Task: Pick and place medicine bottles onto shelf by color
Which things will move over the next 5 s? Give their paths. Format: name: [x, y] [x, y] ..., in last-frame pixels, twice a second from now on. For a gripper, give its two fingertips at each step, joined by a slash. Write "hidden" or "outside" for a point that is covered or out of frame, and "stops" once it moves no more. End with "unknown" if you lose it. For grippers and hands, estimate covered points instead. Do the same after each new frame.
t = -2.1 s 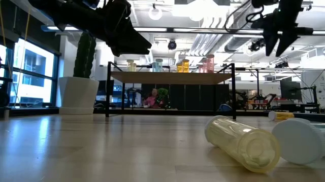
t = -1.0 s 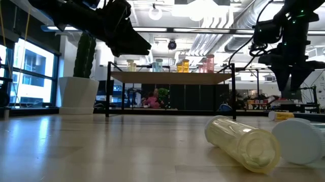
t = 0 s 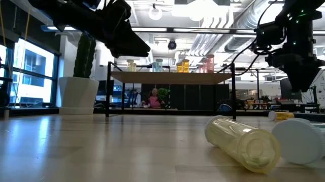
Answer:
robot's right gripper: [298, 92]/[306, 92] [300, 92]/[307, 92] [280, 94]/[293, 94] [275, 103]/[287, 104] [270, 104]/[280, 106] [267, 103]/[276, 105] [270, 101]/[277, 103] [279, 113]/[285, 113] [276, 108]/[281, 106] [274, 109]/[280, 106] [274, 108]/[284, 105]

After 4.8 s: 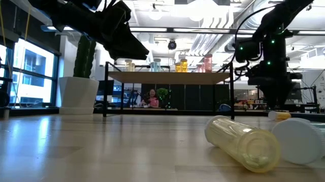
orange medicine bottle: [280, 116] [278, 116] [282, 116] [290, 117] [294, 117] stops
robot's right gripper: [273, 108]/[281, 106] [272, 107]/[283, 105] [279, 117]/[289, 113] [290, 119]/[302, 115] [293, 119]/[305, 115] [284, 97]/[292, 91] [285, 78]/[291, 76] [310, 87]/[306, 87] [304, 87]/[297, 87] [299, 95]/[291, 94] [299, 109]/[290, 106]

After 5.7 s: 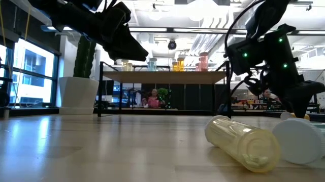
orange medicine bottle: [295, 117] [290, 117] [272, 103] [234, 68] [197, 34] [173, 11] [170, 11] [167, 11] [167, 10] [168, 12] [168, 15]
robot's left gripper: [146, 59]/[147, 55] [145, 59]/[147, 55] [144, 61]/[146, 57] [145, 60]/[147, 56] [153, 43]/[155, 38] [157, 33]/[158, 27] [158, 25]/[159, 17] [161, 21]/[162, 12] [167, 24]/[169, 15] [169, 27]/[170, 20] [169, 25]/[169, 22]
robot's right gripper: [303, 119]/[293, 113] [305, 123]/[296, 117] [286, 119]/[284, 118] [248, 100]/[248, 100] [181, 40]/[182, 42] [170, 11]/[170, 14] [166, 15]/[167, 18] [163, 12]/[164, 15] [163, 10]/[164, 14] [164, 13]/[164, 17] [164, 16]/[165, 20]

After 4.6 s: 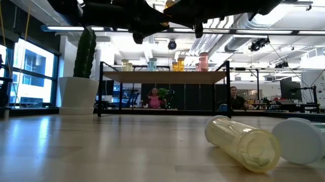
orange medicine bottle: [168, 13] [168, 16] [167, 19] [166, 22] [165, 27] [165, 30] [165, 31] [166, 32] [171, 35] [176, 37] [182, 41]
robot's left gripper: [169, 26]/[170, 20] [169, 25]/[169, 22] [168, 28]/[169, 24] [167, 32]/[168, 29] [166, 34]/[168, 32] [165, 41]/[166, 38] [164, 41]/[165, 39] [163, 42]/[165, 40] [163, 43]/[165, 41] [157, 42]/[161, 39] [146, 33]/[149, 29]
robot's right gripper: [164, 13]/[164, 17] [164, 17]/[165, 20] [165, 21]/[167, 27] [178, 18]/[181, 28] outside/[180, 5] [168, 18]/[169, 26] [166, 22]/[166, 29] [166, 24]/[166, 28] [166, 24]/[166, 28] [176, 30]/[177, 33] [183, 28]/[184, 30]

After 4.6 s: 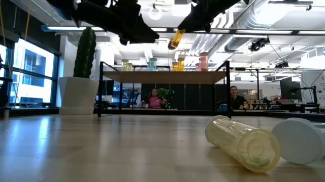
orange medicine bottle: [177, 37] [183, 41] [183, 51] [182, 57] [182, 57] [182, 61] stops
robot's left gripper: [155, 41]/[159, 38] [144, 32]/[147, 28] [142, 33]/[145, 29] [142, 33]/[145, 30] [141, 34]/[145, 31] [141, 34]/[144, 31] [141, 35]/[144, 32] [140, 36]/[144, 33] [138, 33]/[142, 30] [124, 35]/[127, 34] [114, 50]/[116, 49]
robot's right gripper: [178, 30]/[179, 32] [184, 30]/[186, 32] [181, 47]/[183, 50] [179, 45]/[181, 47] [179, 52]/[181, 54] [178, 57]/[180, 59] [177, 56]/[180, 58] [179, 44]/[182, 47] [194, 38]/[197, 40] [222, 39]/[225, 41] [230, 63]/[233, 67]

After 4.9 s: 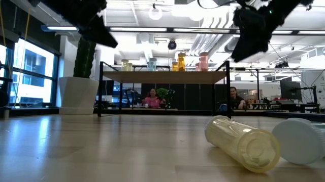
robot's left gripper: [116, 46]/[118, 44] [111, 56]/[113, 54] [111, 56]/[114, 54] [111, 56]/[114, 54] [111, 56]/[114, 54] [111, 56]/[113, 52] [108, 51]/[109, 44] [102, 58]/[101, 51] [103, 62]/[104, 54] [106, 58]/[107, 49] [106, 58]/[108, 49]
robot's right gripper: [232, 58]/[235, 61] [227, 74]/[230, 78] [225, 74]/[228, 77] [225, 76]/[229, 79] [224, 77]/[229, 79] [224, 69]/[227, 74] [225, 26]/[224, 37] [233, 16]/[227, 28] [277, 22]/[249, 37] outside/[282, 99] outside/[294, 152]

